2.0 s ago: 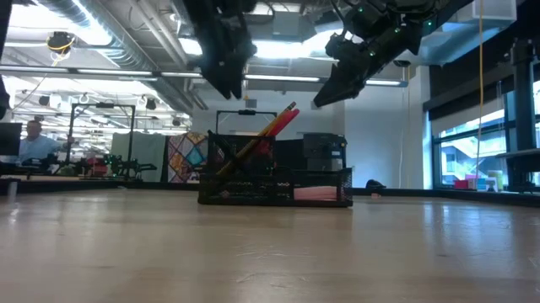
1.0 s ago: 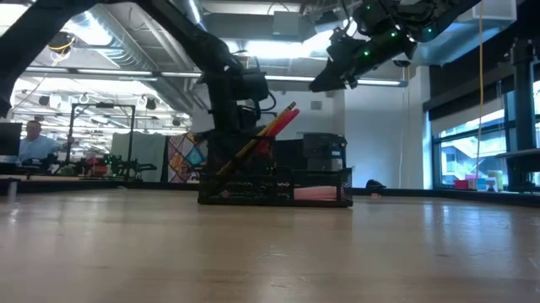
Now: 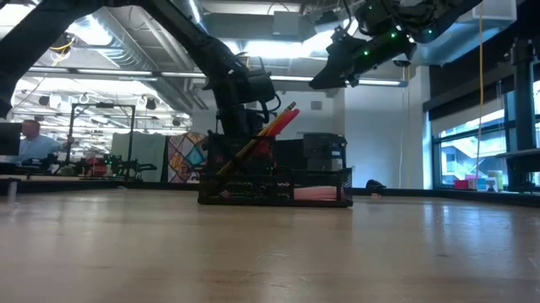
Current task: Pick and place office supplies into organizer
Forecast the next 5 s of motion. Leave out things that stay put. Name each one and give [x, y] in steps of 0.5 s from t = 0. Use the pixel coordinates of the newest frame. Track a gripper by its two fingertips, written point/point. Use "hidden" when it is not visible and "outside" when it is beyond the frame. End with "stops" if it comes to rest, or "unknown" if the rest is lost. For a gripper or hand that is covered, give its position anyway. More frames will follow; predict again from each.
robot's left gripper: [243, 174]/[254, 173] [241, 191]/[253, 190] [240, 198]/[252, 197] [239, 201]/[247, 201] [240, 200]/[245, 201] [243, 162]/[248, 162] [259, 87]/[262, 83] [270, 60]/[272, 54] [254, 126]/[255, 123] [253, 131]/[254, 129] [249, 145]/[250, 143]
robot's right gripper: [309, 85]/[313, 87] [309, 85]/[313, 87] [309, 85]/[313, 87] [309, 85]/[313, 88] [309, 85]/[313, 88] [310, 87]/[313, 89] [310, 88]/[314, 91] [314, 96]/[317, 99] [316, 100]/[319, 102] stops

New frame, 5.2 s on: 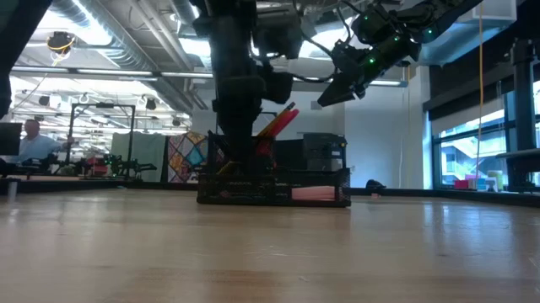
robot's left gripper: [243, 160]/[244, 159] [239, 165]/[241, 164] [239, 135]/[242, 130] [259, 53]/[262, 47] [246, 62]/[250, 57] [233, 82]/[237, 77] [236, 74]/[240, 70] stops
robot's right gripper: [318, 102]/[320, 104] [318, 102]/[320, 104] [318, 103]/[321, 105] [328, 88]/[326, 88] [326, 92]/[324, 90] [308, 140]/[306, 135] [301, 148]/[300, 142] [302, 149]/[301, 142] [303, 140]/[299, 139] [311, 170]/[302, 167] [310, 172]/[300, 169]

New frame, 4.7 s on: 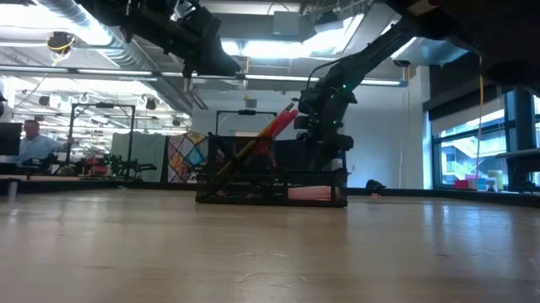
robot's right gripper: [311, 172]/[301, 169] [310, 176]/[299, 172] [312, 194]/[301, 191] [316, 195]/[305, 192] [315, 195]/[306, 193] [313, 195]/[304, 192] [313, 195]/[305, 193] [311, 194]/[306, 193] [309, 194]/[307, 193] [310, 186]/[309, 186] [285, 122]/[284, 122]

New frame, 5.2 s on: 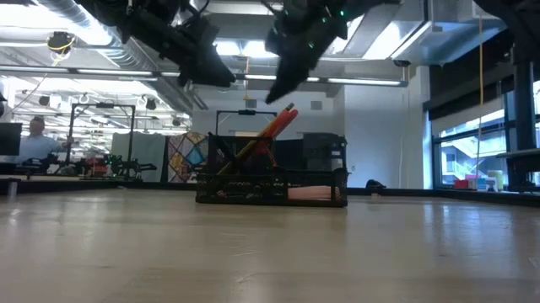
black mesh desk organizer: [272, 172] [272, 172] [272, 172] [280, 172] [282, 173] stops
yellow pencil: hidden hidden hidden [228, 138] [254, 147] [256, 150] [257, 150] [260, 146] stops
robot's left gripper: [230, 85]/[235, 81] [223, 95]/[228, 92] [220, 97]/[225, 94] [219, 98]/[224, 95] [219, 99]/[224, 96] [219, 99]/[224, 96] [219, 99]/[224, 96] [215, 103]/[220, 101] stops
robot's right gripper: [269, 101]/[268, 103] [243, 76]/[243, 78] [235, 98]/[238, 100] [238, 137]/[241, 138] [237, 139]/[240, 140] [236, 140]/[241, 142] [235, 109]/[241, 113] [295, 50]/[296, 54] [344, 83]/[343, 85] [377, 150]/[363, 148] [382, 178]/[367, 172]

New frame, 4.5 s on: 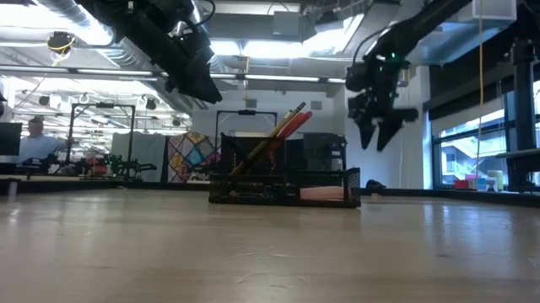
robot's right gripper: [377, 150]/[363, 148] [382, 178]/[367, 172] [376, 184]/[364, 176] [375, 184]/[366, 177] [378, 189]/[370, 183] [377, 196]/[369, 190] [379, 196]/[372, 193] stops

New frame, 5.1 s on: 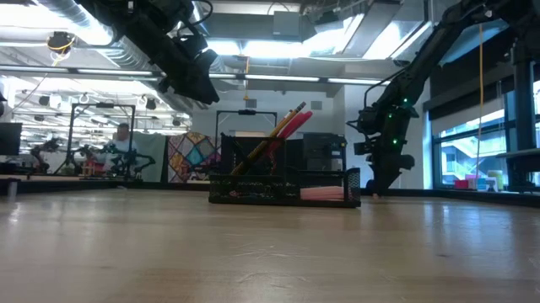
small pink eraser: [375, 196] [370, 197] [365, 197] [361, 198] [362, 199] [364, 201] [365, 201] [367, 195] [369, 189] [364, 166] [349, 114]
robot's right gripper: [377, 195]/[375, 194] [377, 195]/[376, 195] [370, 197]/[369, 196] [364, 200]/[364, 200] [368, 211]/[368, 211] [368, 213]/[368, 213] [370, 204]/[370, 204] [370, 209]/[370, 209] [369, 205]/[369, 206] [362, 166]/[363, 168] [358, 136]/[358, 138]

